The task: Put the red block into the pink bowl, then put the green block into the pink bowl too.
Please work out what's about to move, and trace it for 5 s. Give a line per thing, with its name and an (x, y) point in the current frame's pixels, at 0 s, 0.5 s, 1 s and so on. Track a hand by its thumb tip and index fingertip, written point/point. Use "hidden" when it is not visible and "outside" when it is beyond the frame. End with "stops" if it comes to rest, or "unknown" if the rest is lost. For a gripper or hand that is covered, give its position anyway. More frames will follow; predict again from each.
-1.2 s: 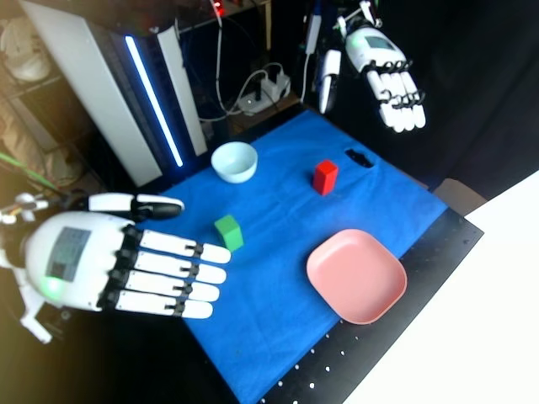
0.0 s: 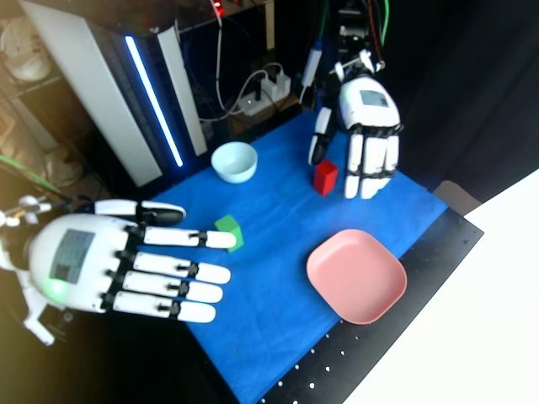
red block: (325, 178) (328, 180) (332, 179) (344, 181) (354, 214) (350, 265) (355, 286) stops
green block: (229, 233) (229, 233) (229, 233) (229, 233) (229, 233) (229, 233) (229, 233) (229, 233) (229, 233) (241, 233) (270, 231)
left robot hand: (183, 215)/(235, 241) (182, 215)/(234, 242) (182, 214)/(233, 243) (183, 215)/(234, 244) (186, 217)/(237, 245) (188, 216)/(240, 245) (189, 213)/(241, 239) (200, 219)/(247, 240) (210, 224)/(252, 241) (227, 227)/(266, 240) (254, 225)/(293, 237)
right robot hand: (313, 163)/(349, 196) (316, 171)/(344, 201) (320, 174)/(340, 199) (330, 178)/(347, 199) (337, 198)/(365, 228) (328, 215)/(378, 257) (321, 177)/(386, 213) (320, 156)/(381, 181) (318, 136)/(375, 150) (317, 124)/(372, 132) (319, 125)/(372, 133)

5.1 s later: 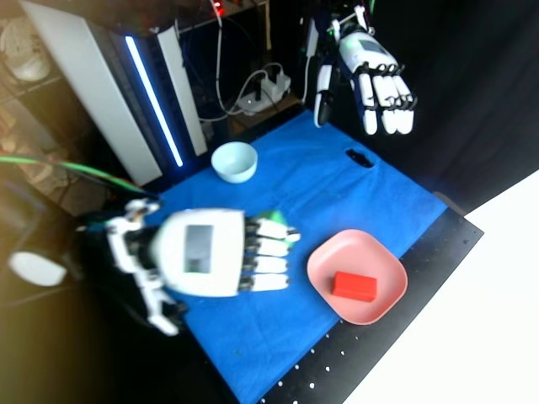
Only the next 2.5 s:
green block: (276, 231) (336, 237) (361, 261) (365, 266) stops
left robot hand: (259, 225)/(298, 237) (320, 231)/(361, 245) (330, 227)/(406, 247) (291, 208)/(369, 229) (233, 193)/(294, 218) (157, 200)/(177, 247)
right robot hand: (319, 125)/(371, 133) (314, 126)/(369, 136) (315, 128)/(369, 138) (312, 123)/(369, 131) (308, 115)/(368, 117) (302, 102)/(365, 93)

